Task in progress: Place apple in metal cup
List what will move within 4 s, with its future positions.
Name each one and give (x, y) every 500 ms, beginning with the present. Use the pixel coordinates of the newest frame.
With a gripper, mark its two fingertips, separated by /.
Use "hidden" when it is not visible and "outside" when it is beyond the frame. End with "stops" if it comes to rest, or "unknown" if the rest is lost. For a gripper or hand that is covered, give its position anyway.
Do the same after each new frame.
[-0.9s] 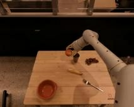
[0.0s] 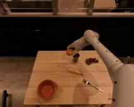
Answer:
red apple: (70, 52) (70, 52) (71, 52) (72, 51) (73, 51) (74, 51) (75, 51) (76, 52) (76, 52)
robot's right gripper: (69, 51)/(69, 50) (70, 51)/(70, 50) (71, 51)/(70, 50) (72, 51)/(71, 50) (72, 50)/(72, 50) (74, 50)/(73, 50) (75, 51)/(74, 50) (76, 53)/(74, 49) (79, 56)/(72, 47)

